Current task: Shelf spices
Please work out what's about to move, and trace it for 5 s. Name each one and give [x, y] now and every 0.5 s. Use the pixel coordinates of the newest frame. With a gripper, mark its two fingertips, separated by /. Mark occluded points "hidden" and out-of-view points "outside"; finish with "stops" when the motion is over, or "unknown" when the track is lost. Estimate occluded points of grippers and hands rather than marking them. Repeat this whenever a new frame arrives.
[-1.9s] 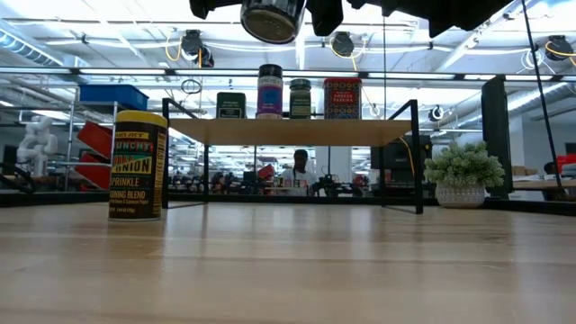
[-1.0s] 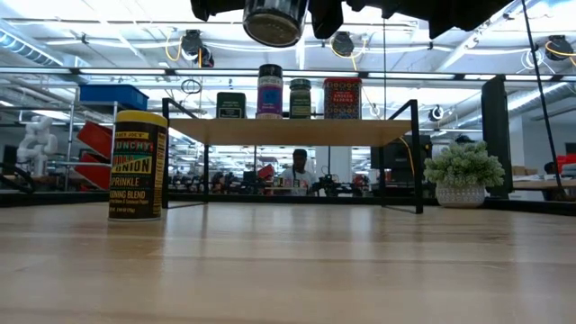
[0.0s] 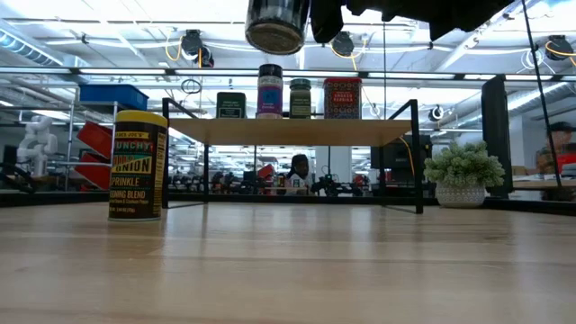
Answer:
furikake seasoning jar: [278, 13] [236, 56] [184, 108] [192, 131] [197, 150] [191, 160] [189, 161] [187, 163] [187, 163] [187, 163] [181, 163]
robot's right gripper: outside [237, 6]/[231, 39] [178, 61]/[181, 87] [183, 98]/[191, 116] [185, 108]/[194, 125] [177, 120]/[187, 136] [178, 125]/[189, 140] [182, 138]/[193, 155] [200, 156]/[209, 171] [213, 180]/[221, 192] [214, 184]/[219, 189]

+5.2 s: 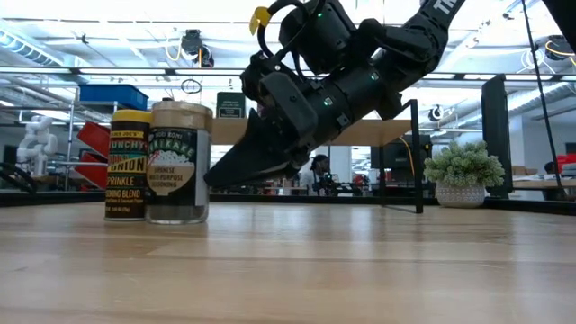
red smoked paprika tin: [343, 99] [343, 99] [343, 99] [343, 99] [343, 99] [343, 99] [343, 99] [342, 100] [346, 96] [365, 65] [409, 27]
robot's right gripper: [210, 176]/[213, 180] [220, 191]/[222, 193] [270, 142]/[271, 144] [335, 44]/[335, 46] [352, 47]/[352, 53] [349, 66]/[348, 79] [344, 86]/[342, 96] [343, 91]/[342, 98] [345, 88]/[344, 95] [362, 55]/[358, 68] outside/[397, 17]

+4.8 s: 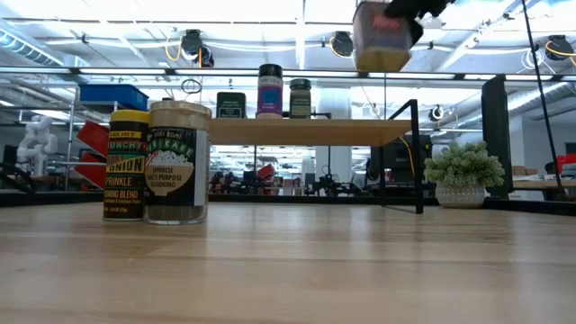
red smoked paprika tin: [382, 37] [449, 12] [452, 113] [448, 149] [441, 173] [436, 183] stops
robot's left gripper: outside outside outside outside outside outside outside outside [246, 25]/[255, 6] [262, 49]/[269, 44] [265, 65]/[271, 58]
robot's right gripper: [387, 15]/[376, 35] outside/[430, 22] [454, 89]/[433, 109] [452, 133]/[436, 144] [452, 164]/[432, 168] [444, 164]/[426, 168] [440, 160]/[418, 164] [425, 113]/[406, 123] [424, 78]/[406, 95] [422, 70]/[405, 88] [423, 70]/[405, 88]

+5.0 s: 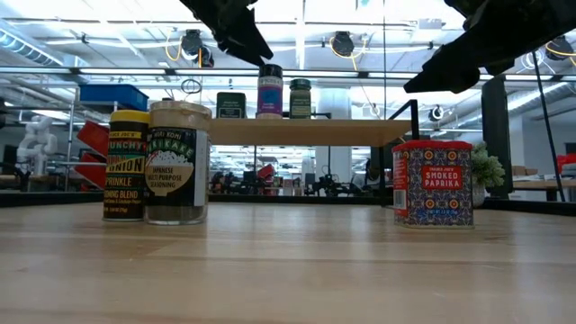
purple-labelled garlic powder bottle: [270, 93] [270, 93] [270, 93] [270, 92] [271, 91] [271, 91] [270, 84] [266, 69] [271, 37] [279, 2] [327, 47]
robot's left gripper: [265, 65]/[271, 58] [267, 76]/[271, 65] [275, 90]/[278, 80] [279, 85]/[281, 78] [280, 84]/[281, 78] [279, 84]/[280, 78] [280, 82]/[280, 76] [276, 59]/[277, 50] [286, 11]/outside outside [340, 28]/outside
robot's right gripper: [423, 70]/[405, 88] [423, 71]/[405, 88] [423, 71]/[405, 88] [423, 71]/[405, 88] [424, 72]/[405, 88] [424, 73]/[406, 90] [424, 73]/[406, 90] [424, 73]/[406, 89] [415, 77]/[403, 89] [412, 79]/[402, 88] [409, 81]/[401, 87]

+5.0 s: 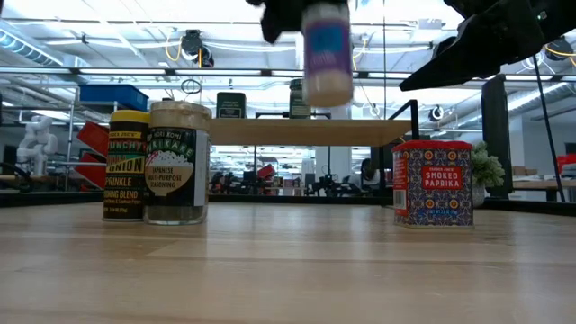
purple-labelled garlic powder bottle: [327, 47] [365, 107] [370, 143] [372, 156] [373, 167] stops
robot's left gripper: [340, 28]/outside [374, 79]/[384, 59] [381, 114]/[393, 102] [378, 131]/[392, 123] [381, 137]/[395, 129] [381, 136]/[398, 125] [386, 126]/[402, 111] [386, 78]/[401, 56] [313, 66]/[320, 49] [277, 63]/[287, 61] [225, 36]/[231, 22]
robot's right gripper: [409, 81]/[401, 87] [410, 73]/[401, 81] [421, 47]/[409, 61] [421, 48]/[409, 62] [422, 48]/[409, 62] [422, 48]/[409, 62] [422, 48]/[409, 63] [399, 37]/[397, 47] outside outside/[326, 9] [313, 56]/[313, 67]

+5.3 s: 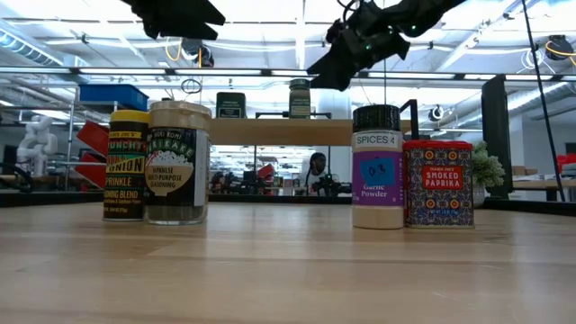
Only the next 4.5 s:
green oregano jar: [300, 100] [300, 100] [300, 100] [296, 98] [315, 78] [383, 44] [451, 9] [497, 57] [502, 115] [502, 138]
robot's right gripper: [307, 71]/[306, 83] [298, 81]/[295, 94] [293, 83]/[291, 93] [287, 85]/[286, 92] [304, 53]/[304, 62] outside outside [480, 16]/[457, 48] [478, 96]/[456, 113] [481, 104]/[460, 117]

